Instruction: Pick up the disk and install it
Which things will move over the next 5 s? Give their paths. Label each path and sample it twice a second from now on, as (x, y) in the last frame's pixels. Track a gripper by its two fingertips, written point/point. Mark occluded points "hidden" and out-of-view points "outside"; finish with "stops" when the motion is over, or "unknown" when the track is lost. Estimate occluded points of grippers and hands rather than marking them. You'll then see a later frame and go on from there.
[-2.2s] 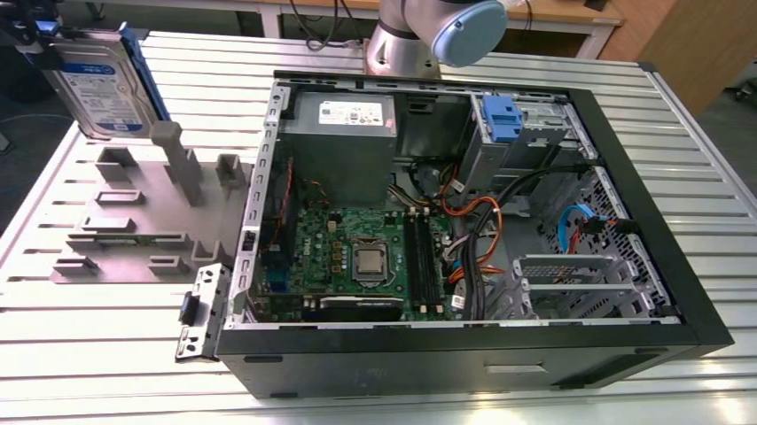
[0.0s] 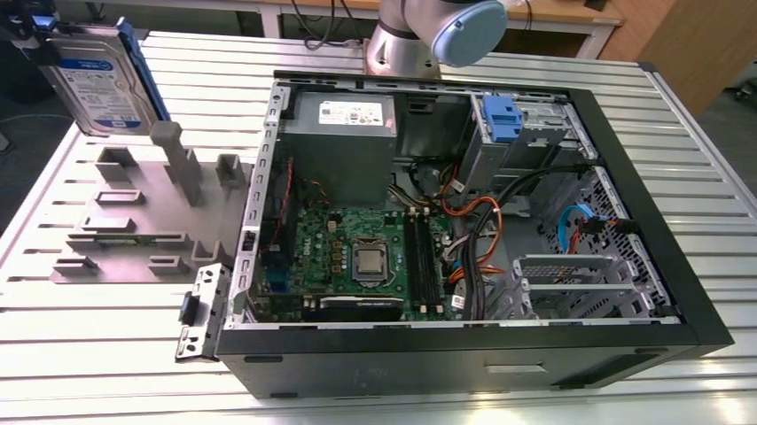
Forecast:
hard disk in blue caddy: (102, 80) (101, 79) (101, 78) (100, 77) (99, 77) (99, 75) (99, 74) (98, 73) (97, 71) stops
gripper: (63, 51)/(52, 66) (62, 50)/(52, 65) (62, 49)/(51, 64) (61, 48)/(50, 63) (60, 47)/(50, 62) (60, 46)/(49, 60) (59, 45)/(48, 59) (58, 44)/(47, 58) (57, 42)/(46, 57) (56, 40)/(45, 54) (53, 36)/(42, 50)

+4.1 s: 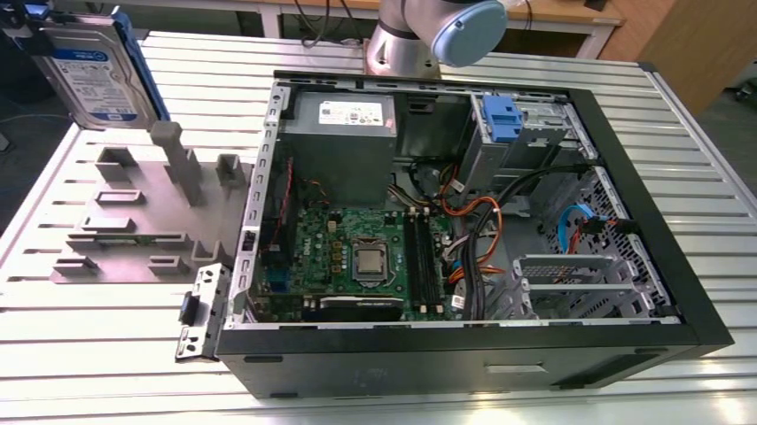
hard disk in blue caddy: (97, 71) (96, 68) (94, 65) (93, 62) (91, 59) (90, 56) (88, 54) stops
gripper: (57, 42)/(46, 56) (56, 39)/(44, 53) (53, 35)/(42, 49) (51, 31)/(39, 45) (49, 28)/(37, 42) (46, 24)/(34, 38) (44, 21)/(32, 35) (43, 19)/(31, 33) stops

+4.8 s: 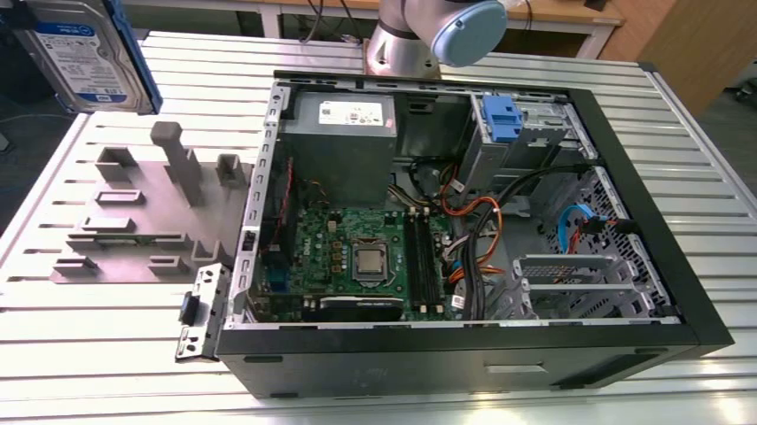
gripper: (41, 16)/(29, 30) (41, 15)/(28, 29) (40, 14)/(28, 28) (40, 13)/(27, 27) (39, 12)/(27, 26) (39, 11)/(26, 25) (38, 10)/(25, 24) (37, 9)/(24, 23) (35, 6)/(23, 20) (34, 4)/(21, 18) outside/(18, 14)

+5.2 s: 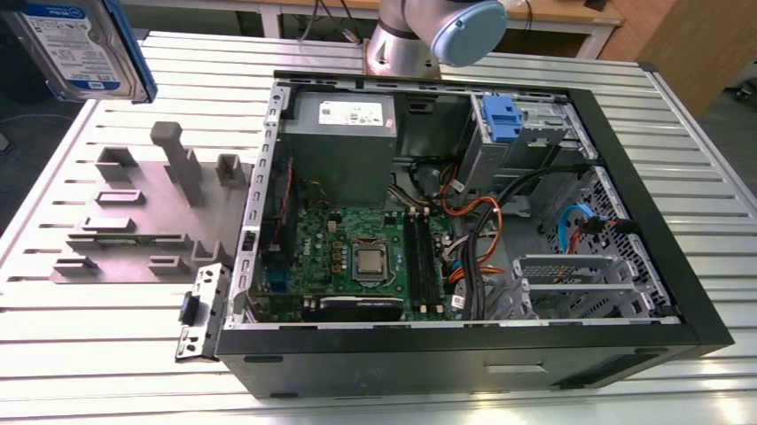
hard disk in blue caddy: (79, 35) (78, 32) (76, 30) (75, 27) (75, 25) (74, 24) (74, 24) (72, 22) (71, 20) (68, 14) (65, 7)
gripper: outside/(17, 12) outside/(14, 7) outside/(12, 5) outside/(11, 2) outside outside outside outside outside outside outside

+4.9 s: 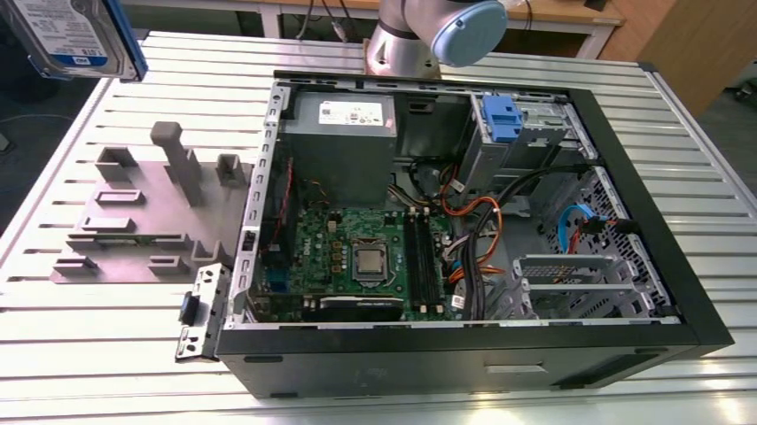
hard disk in blue caddy: (66, 9) (62, 3) (59, 0) (55, 0) (52, 0) (51, 0) (47, 0) (54, 0) (64, 0) stops

